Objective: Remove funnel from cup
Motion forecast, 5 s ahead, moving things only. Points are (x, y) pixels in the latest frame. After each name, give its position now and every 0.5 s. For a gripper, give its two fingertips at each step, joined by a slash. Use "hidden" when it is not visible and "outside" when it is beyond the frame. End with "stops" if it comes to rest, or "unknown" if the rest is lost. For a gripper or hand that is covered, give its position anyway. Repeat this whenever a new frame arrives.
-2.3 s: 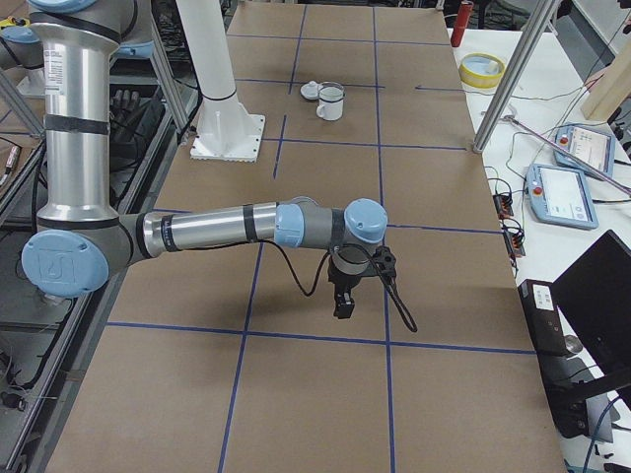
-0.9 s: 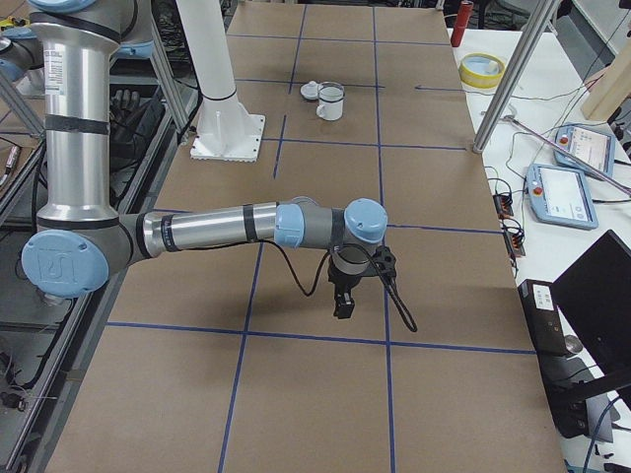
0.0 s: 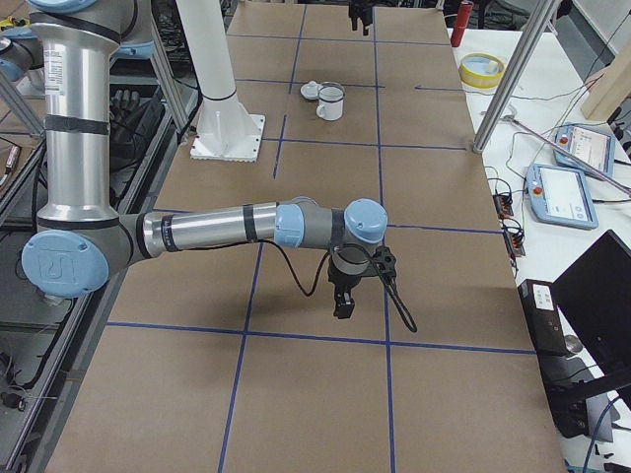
clear glass funnel: (331, 93) (331, 93) (331, 93) (331, 93) (331, 93) (329, 87) (344, 76) (369, 69) (388, 79) (404, 88) (401, 99)
robot's left gripper: (356, 35)/(365, 40) (349, 67)/(360, 73) (344, 87)/(354, 95) (336, 96)/(345, 105) (336, 100)/(341, 106) (337, 100)/(337, 100) (347, 77)/(348, 77) (383, 74)/(383, 75) (405, 83)/(406, 83) (412, 84)/(413, 83) (407, 92)/(408, 92)

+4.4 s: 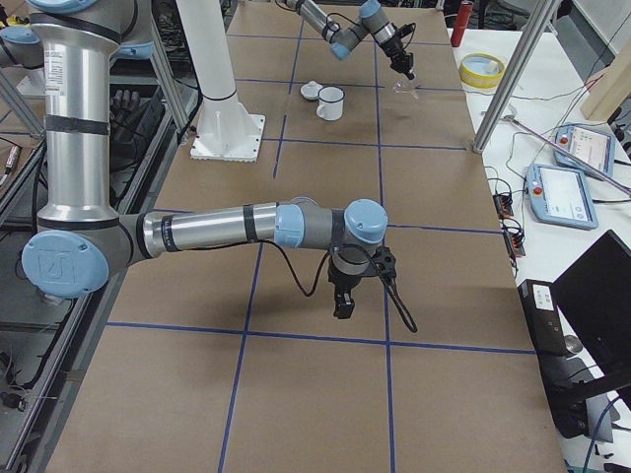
clear glass funnel: (404, 87) (402, 97) stops
robot's left gripper: (412, 83)/(413, 83) (408, 91)/(409, 90) (403, 97)/(405, 96) (398, 97)/(406, 91) (375, 90)/(386, 90) (340, 69)/(349, 75) (315, 80)/(327, 87) (309, 86)/(321, 93) (311, 89)/(318, 93) (311, 81)/(316, 84) (317, 61)/(323, 63)

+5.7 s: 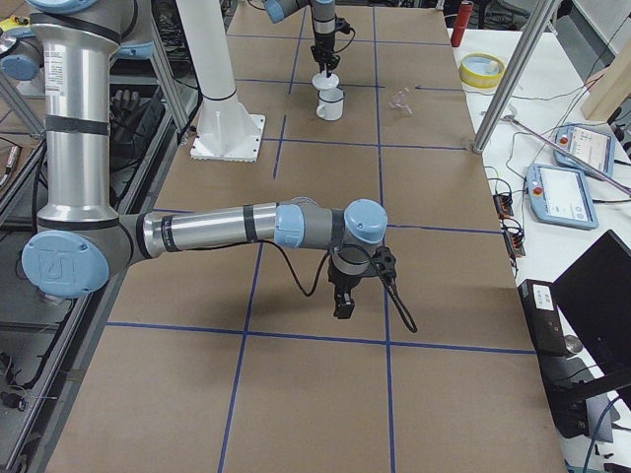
white lid with knob: (325, 80) (328, 85) (329, 88) stops
robot's left gripper: (324, 77)/(329, 81) (326, 83)/(332, 86) (328, 86)/(333, 89) (329, 87)/(334, 90) (330, 88)/(335, 91) (330, 89)/(335, 93) (327, 85)/(339, 94) (330, 68)/(339, 78) (337, 36)/(340, 44) (348, 4)/(345, 14) outside

